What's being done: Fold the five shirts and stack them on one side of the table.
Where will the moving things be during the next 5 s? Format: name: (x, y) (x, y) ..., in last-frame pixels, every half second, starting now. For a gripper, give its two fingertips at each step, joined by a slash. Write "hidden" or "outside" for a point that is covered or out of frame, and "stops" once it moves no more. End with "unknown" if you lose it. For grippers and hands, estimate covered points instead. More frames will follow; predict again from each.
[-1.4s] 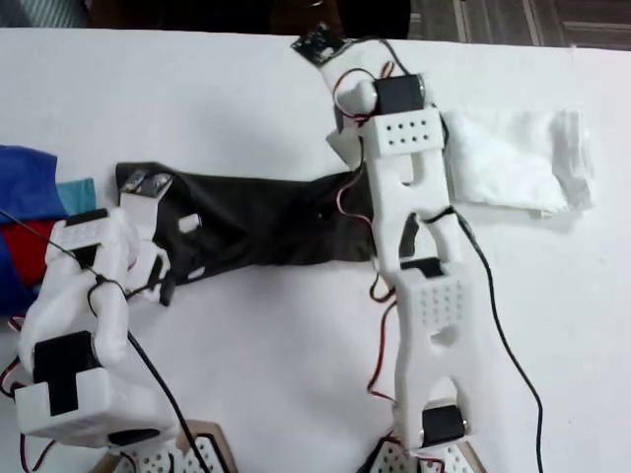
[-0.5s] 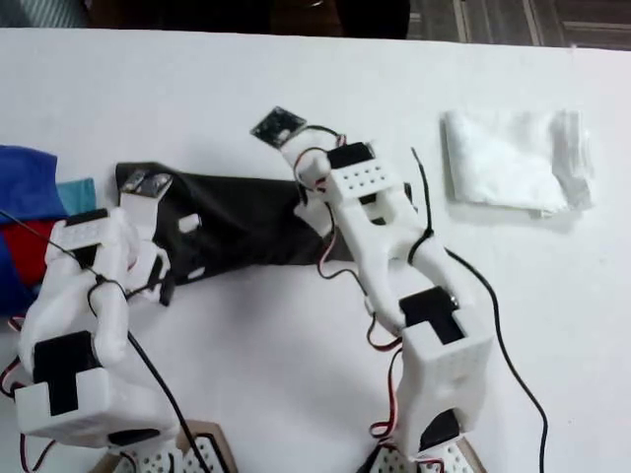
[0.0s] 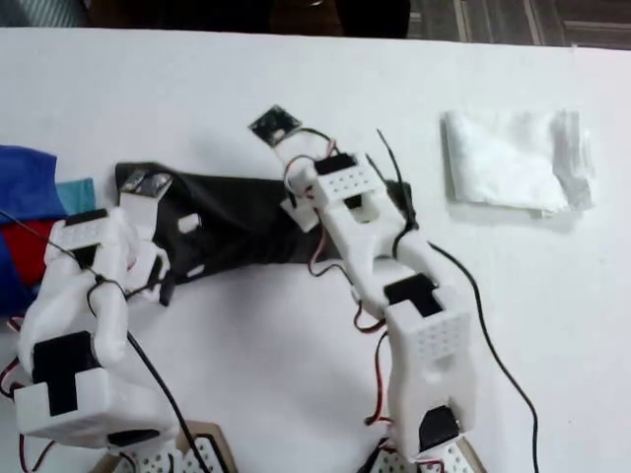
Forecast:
left gripper: (156, 277)/(166, 280) (156, 277)/(166, 280) (156, 277)/(166, 280) (154, 275)/(164, 278) (118, 249)/(128, 252) (83, 254)/(93, 256) (85, 249)/(95, 250) (120, 246)/(130, 248) (135, 268)/(145, 270) (116, 264)/(126, 266) (106, 213)/(116, 215)
right gripper: (308, 230)/(317, 226) (329, 235)/(338, 231) (351, 240)/(360, 236) (366, 243)/(376, 240) (290, 232)/(299, 228) (254, 249)/(263, 244) (263, 237)/(272, 233) (303, 197)/(313, 194) (348, 196)/(358, 194) (367, 194)/(377, 192) (371, 191)/(381, 189)

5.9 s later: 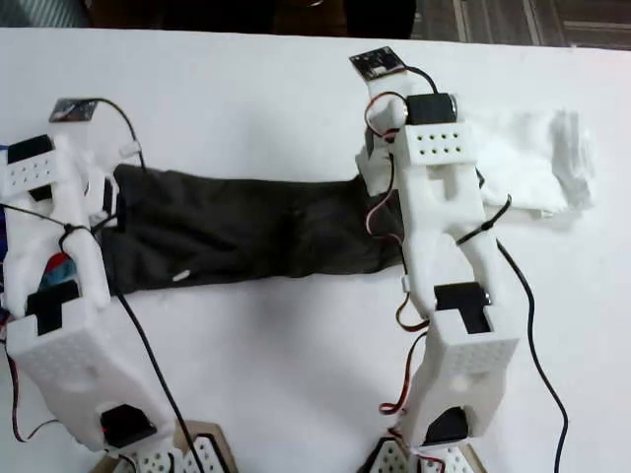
dark green shirt: (259, 229) (260, 229) (260, 229) (258, 230) (236, 239) (238, 242) (285, 234) (299, 232) (301, 229) stops
left gripper: (107, 209)/(118, 211) (116, 207)/(132, 210) (125, 205)/(145, 209) (137, 213)/(146, 214) (103, 222)/(112, 223) (140, 219)/(149, 220) (265, 206)/(274, 209) (330, 196)/(338, 200) (341, 191)/(352, 194) (294, 160)/(315, 162) (295, 183)/(309, 186)
right gripper: (371, 191)/(381, 189) (377, 192)/(387, 190) (384, 193)/(394, 191) (430, 233)/(440, 232) (444, 297)/(454, 299) stops

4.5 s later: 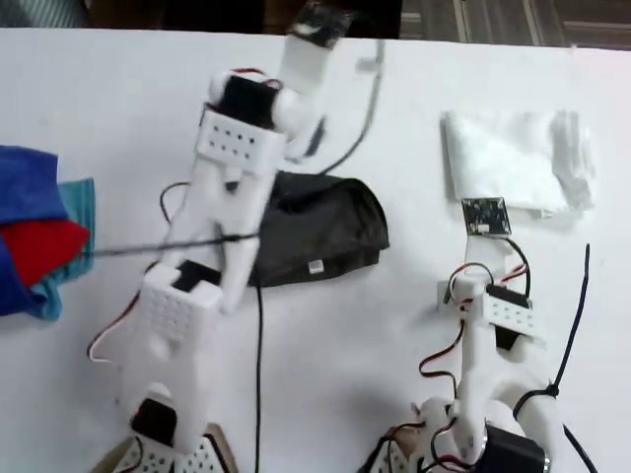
left gripper: (294, 160)/(315, 162) (295, 183)/(309, 186) (294, 194)/(303, 197) (291, 186)/(300, 188) (296, 180)/(306, 182) (331, 180)/(342, 182) (341, 175)/(357, 176) (347, 181)/(360, 184) (308, 157)/(322, 159) (239, 163)/(252, 165) (215, 186)/(225, 187)
right gripper: (441, 301)/(451, 303) (441, 301)/(451, 303) (441, 301)/(451, 303) (441, 301)/(451, 303) (441, 301)/(451, 303) (441, 301)/(451, 303) (441, 301)/(451, 303) (441, 301)/(451, 303) (441, 301)/(451, 303) (441, 301)/(451, 303) (423, 283)/(433, 284)

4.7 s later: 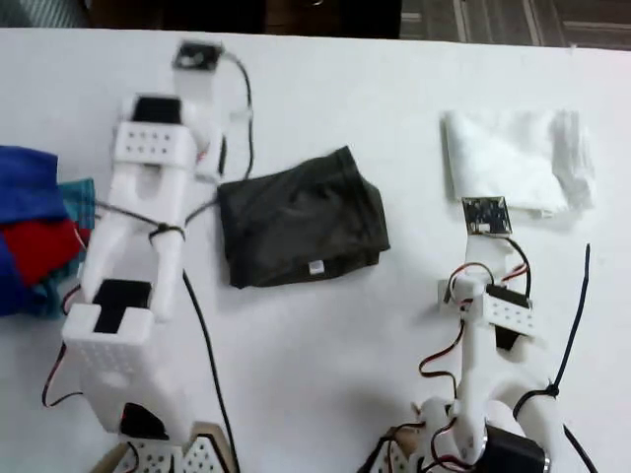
left gripper: (212, 179)/(223, 180) (217, 190)/(227, 191) (222, 201)/(232, 202) (222, 201)/(232, 202) (222, 201)/(232, 202) (227, 212)/(237, 214) (230, 220)/(239, 222) (219, 219)/(229, 221) (237, 273)/(247, 276) (243, 288)/(253, 291) (242, 280)/(252, 283)
right gripper: (441, 301)/(451, 303) (411, 271)/(421, 271) (381, 242)/(390, 240) (305, 266)/(314, 262) (327, 272)/(337, 268) (353, 263)/(362, 260) (373, 250)/(383, 247) (374, 216)/(384, 214) (347, 187)/(357, 185) (349, 180)/(359, 178) (372, 156)/(384, 155)

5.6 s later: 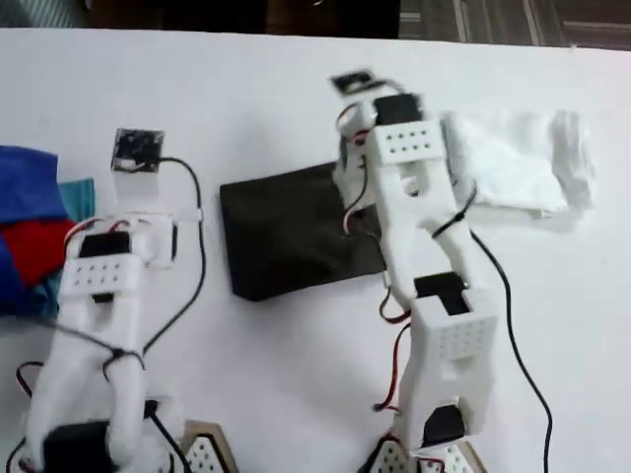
dark green shirt: (307, 228) (307, 228) (306, 228) (322, 215) (369, 189) (427, 173) (485, 156) (520, 147) stops
right gripper: (346, 201)/(373, 191) (332, 222)/(370, 207) (334, 221)/(355, 212) (350, 205)/(362, 201) (398, 181)/(408, 179) (456, 176)/(466, 177) (514, 172)/(524, 175) (547, 167)/(558, 171) (545, 161)/(559, 167) (542, 154)/(560, 162) (523, 155)/(544, 163)

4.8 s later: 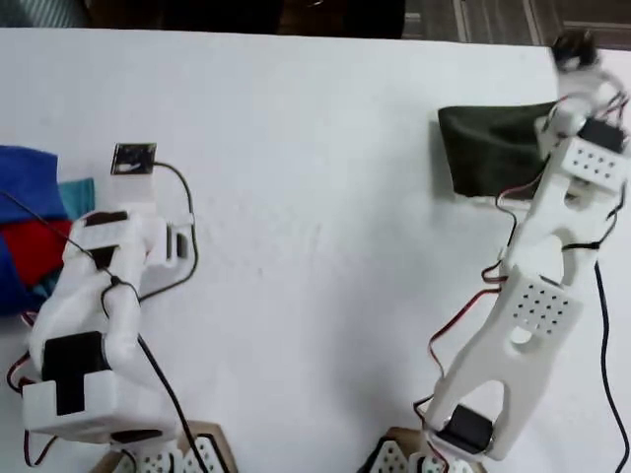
blue printed shirt: (18, 219) (18, 219) (18, 219) (18, 219) (18, 219) (18, 219) (22, 209) (28, 197) (34, 185) (183, 183) (210, 202)
red shirt: (32, 241) (32, 241) (32, 241) (32, 241) (32, 241) (32, 241) (35, 238) (40, 233) (44, 229) (64, 148) (69, 152)
left gripper: (176, 247)/(186, 247) (176, 247)/(186, 247) (176, 247)/(186, 247) (176, 247)/(186, 247) (176, 246)/(186, 246) (40, 226)/(55, 219) (5, 204)/(20, 196) (4, 183)/(16, 177) (3, 163)/(12, 158) (189, 157)/(199, 160) (174, 174)/(191, 177)
right gripper: (540, 151)/(560, 159) (498, 162)/(521, 168) (446, 200)/(469, 203) (377, 316)/(388, 312) stops

